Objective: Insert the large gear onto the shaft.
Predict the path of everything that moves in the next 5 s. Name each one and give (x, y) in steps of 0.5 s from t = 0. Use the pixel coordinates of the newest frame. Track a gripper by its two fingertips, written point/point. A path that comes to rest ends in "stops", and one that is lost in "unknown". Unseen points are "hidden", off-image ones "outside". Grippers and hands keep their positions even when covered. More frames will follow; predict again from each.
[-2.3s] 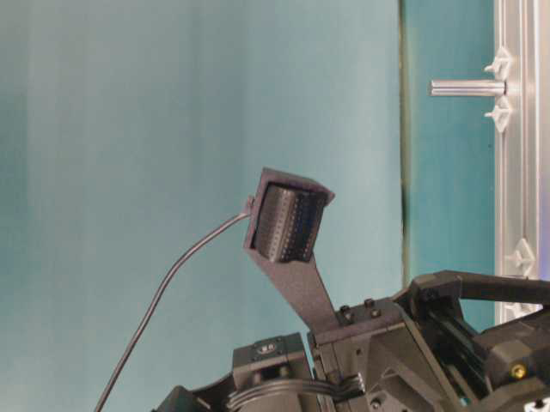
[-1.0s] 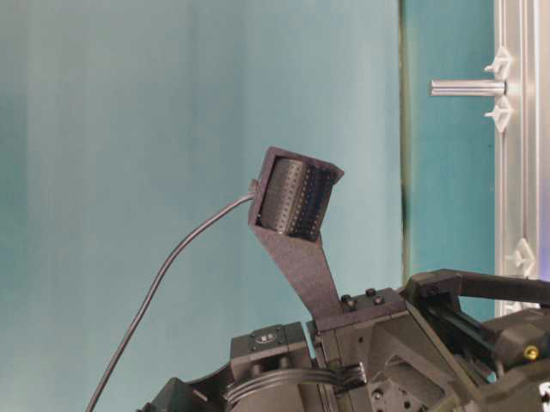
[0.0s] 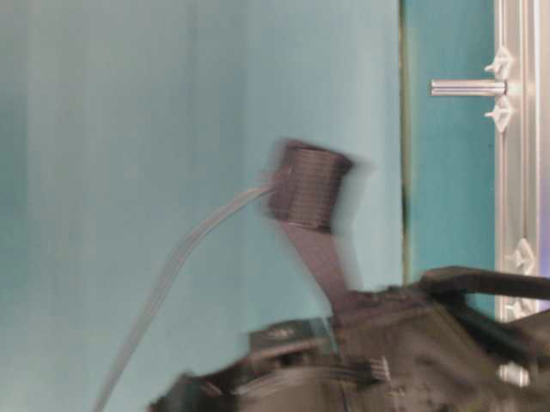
large blue gear: hidden hidden hidden hidden hidden (432, 169) (436, 136) (440, 103) (439, 93) (436, 91) (433, 88)
black robot gripper: outside outside outside outside outside (423, 179)/(402, 163) (430, 142)/(409, 130) (438, 105)/(416, 97) (436, 95)/(416, 89) (433, 92)/(414, 87) (430, 89)/(412, 85)

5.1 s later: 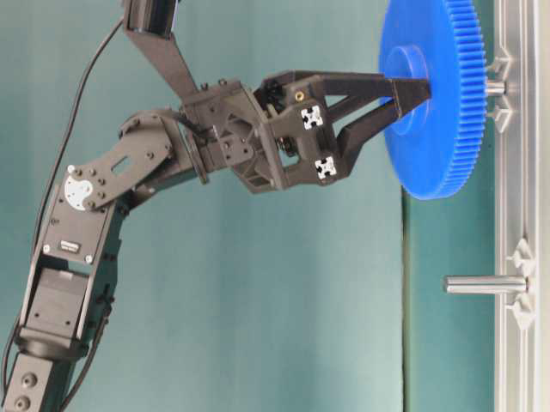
large blue gear: (433, 88) (420, 82) (407, 75) (428, 82) (441, 83) (437, 84) (434, 90) stops
black robot gripper: (430, 88)/(412, 85) (416, 81)/(400, 78) (403, 74)/(387, 72) (425, 76)/(408, 73) (442, 68)/(424, 67) (436, 77)/(419, 75) (434, 91)/(415, 87) (432, 97)/(413, 93) (430, 92)/(414, 89) (431, 89)/(414, 86) (431, 87)/(415, 85)

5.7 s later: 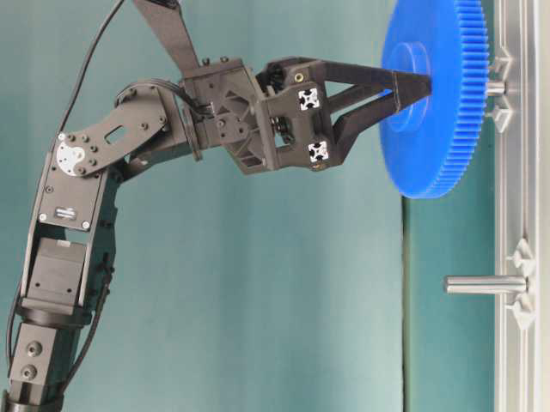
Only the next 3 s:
large blue gear: (435, 88) (466, 89) (492, 89) stops
black robot gripper: (431, 85)/(415, 83) (423, 91)/(409, 89) (417, 95)/(405, 92) (407, 100)/(395, 98) (363, 139)/(350, 136) (342, 172)/(331, 170) (328, 180)/(319, 180)

